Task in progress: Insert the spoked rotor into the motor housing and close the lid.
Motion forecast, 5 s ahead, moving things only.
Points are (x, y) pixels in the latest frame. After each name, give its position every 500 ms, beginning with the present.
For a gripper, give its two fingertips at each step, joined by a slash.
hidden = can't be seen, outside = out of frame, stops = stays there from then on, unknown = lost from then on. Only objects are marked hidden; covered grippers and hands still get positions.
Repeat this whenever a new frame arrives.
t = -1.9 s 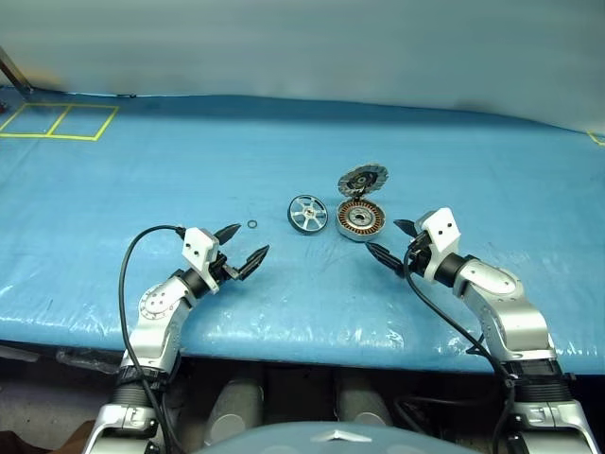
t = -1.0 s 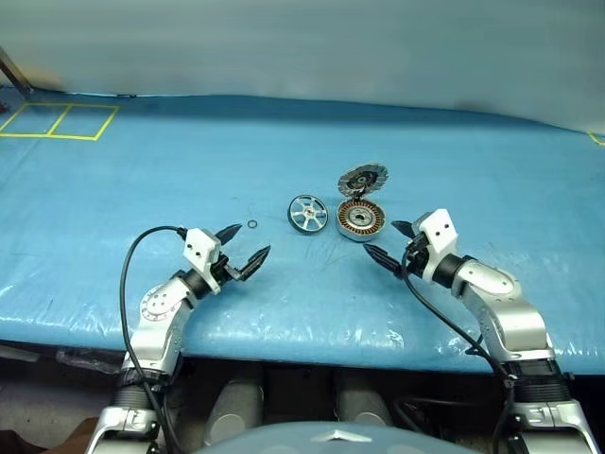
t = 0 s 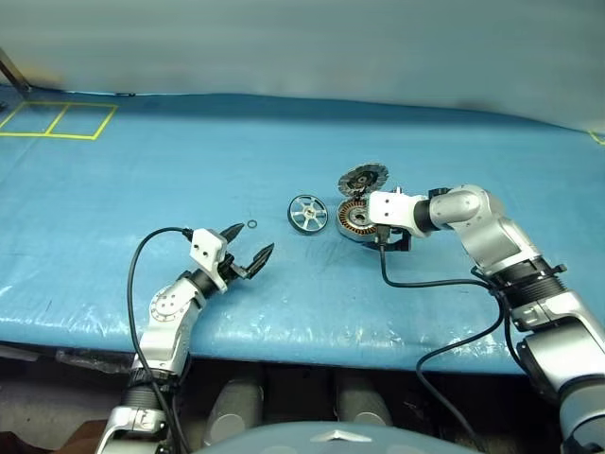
motor housing with copper coils: (360, 219) (361, 221) (348, 234) (316, 257) (299, 268) stops
round metal lid: (363, 180) (365, 181) (354, 192) (323, 215) (304, 225) (296, 223) stops
left gripper: (244, 223)/(274, 243) (240, 227)/(270, 246) (237, 228)/(268, 246) (238, 228)/(268, 247) (237, 230)/(268, 248) (237, 228)/(267, 246) (237, 222)/(264, 241) (248, 214)/(269, 228) (253, 217)/(264, 225) (250, 228)/(258, 235) (249, 222)/(259, 228)
right gripper: (371, 203)/(361, 244) (369, 206)/(360, 243) (355, 219)/(345, 256) (323, 245)/(313, 282) (306, 256)/(295, 293) (320, 246)/(305, 282) (384, 235)/(357, 262) (388, 238)/(360, 262) stops

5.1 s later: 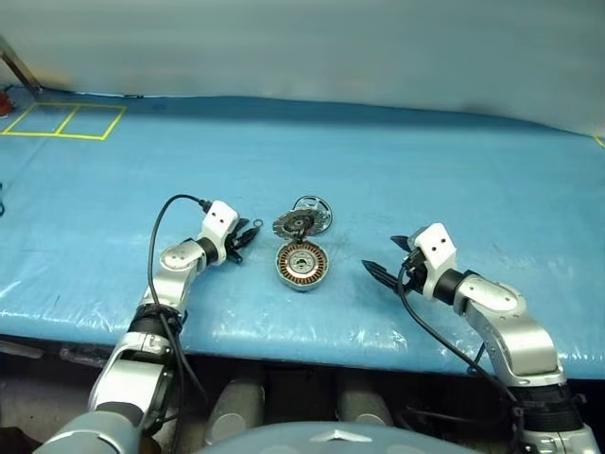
small dark ring washer: (258, 223) (261, 222) (264, 222) (255, 241) (267, 247) (286, 254) (303, 261) stops
left gripper: (250, 220)/(260, 226) (257, 217)/(266, 225) (264, 219)/(268, 223) (254, 238)/(259, 243) (265, 242)/(270, 250) (285, 249)/(289, 258) (303, 255)/(306, 266) (305, 255)/(307, 266) (301, 254)/(303, 266) stops
right gripper: (390, 237)/(362, 260) (389, 237)/(361, 260) (389, 239)/(360, 262) (385, 246)/(358, 267) (380, 249)/(354, 273) (376, 255)/(352, 280) (372, 260)/(348, 288) (364, 263)/(341, 293) stops

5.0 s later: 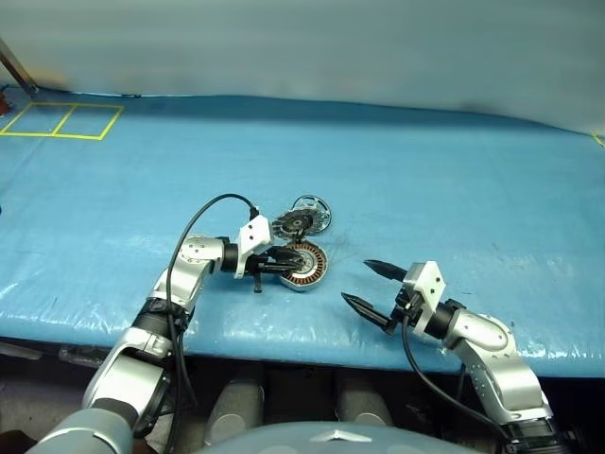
left gripper: (299, 253)/(300, 266) (300, 253)/(302, 264) (302, 252)/(303, 261) (304, 251)/(305, 258) (308, 254)/(308, 259) (307, 260)/(306, 263) (297, 262)/(297, 265) (285, 269)/(286, 271) (272, 271)/(273, 274) stops
right gripper: (364, 262)/(341, 293) (364, 260)/(341, 292) (362, 260)/(340, 292) (361, 261)/(339, 292) (361, 261)/(339, 292) (360, 256)/(338, 286) (354, 246)/(335, 273) (337, 238)/(326, 256) (304, 250)/(300, 259) (302, 254)/(299, 259) (302, 256)/(299, 260)

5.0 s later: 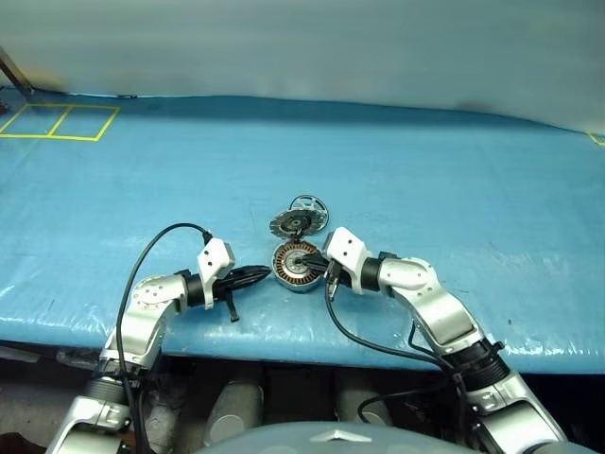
left gripper: (270, 269)/(271, 271) (268, 270)/(269, 272) (268, 271)/(269, 274) (268, 273)/(269, 275) (268, 273)/(269, 276) (268, 275)/(269, 277) (266, 280)/(267, 283) (265, 282)/(266, 285) (264, 286)/(265, 288) stops
right gripper: (302, 256)/(299, 260) (302, 255)/(299, 259) (300, 256)/(297, 260) (297, 257)/(294, 261) (311, 246)/(308, 250) (363, 212)/(358, 223) (325, 187)/(323, 222) (318, 200)/(317, 217) (314, 201)/(313, 218) (310, 205)/(308, 218) (319, 200)/(318, 206)

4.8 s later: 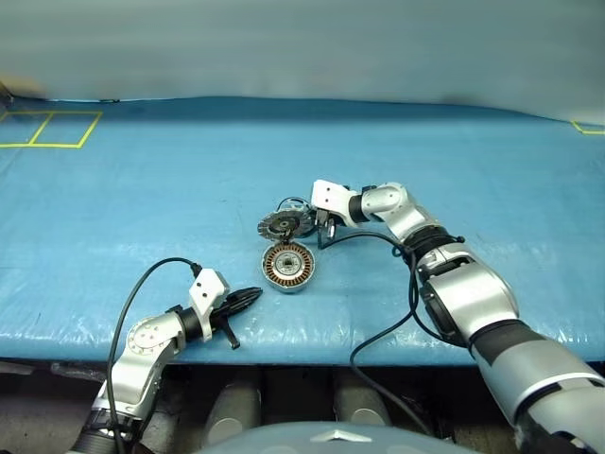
round metal lid: (285, 224) (288, 224) (287, 223) (292, 223) (296, 222) (300, 222) (298, 222) (296, 223) (295, 223) (292, 224) (290, 237)
spoked rotor: (296, 218) (328, 184) (359, 252) (339, 253) (318, 254) (305, 253) (300, 258) (297, 262) (296, 263) (294, 263) hidden
left gripper: (261, 288)/(263, 291) (262, 286)/(264, 288) (259, 272)/(261, 275) (259, 272)/(261, 274) (260, 271)/(262, 274) (260, 270)/(261, 273) (260, 270)/(261, 273) (259, 269)/(261, 272) (258, 269)/(260, 272) (257, 268)/(259, 271) (249, 263)/(251, 266)
right gripper: (306, 209)/(305, 217) (338, 186)/(337, 190) (371, 254)/(369, 259) (350, 256)/(348, 260) (329, 257)/(327, 261) (317, 256)/(315, 261) (316, 251)/(312, 262) (308, 250)/(305, 258) (303, 252)/(301, 256) (327, 224)/(326, 227) (322, 225)/(320, 228)

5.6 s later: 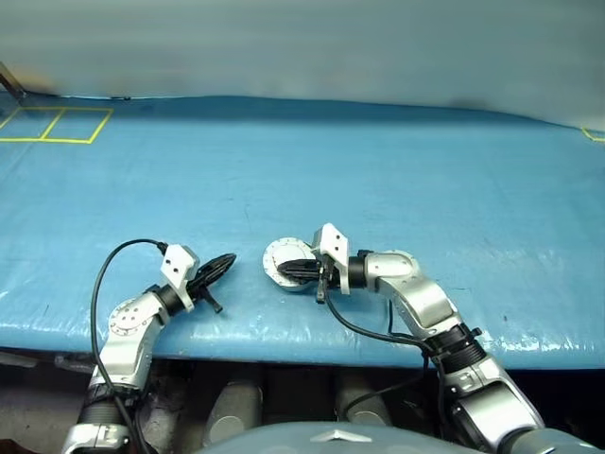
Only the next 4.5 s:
left gripper: (234, 253)/(236, 256) (248, 257)/(250, 259) (262, 259)/(264, 262) (263, 260)/(265, 263) (262, 261)/(264, 264) (262, 261)/(264, 264) (262, 261)/(264, 264) (262, 261)/(264, 264) (267, 247)/(269, 250) (278, 246)/(279, 250)
right gripper: (278, 266)/(277, 270) (287, 252)/(277, 267) (298, 240)/(276, 270) stops

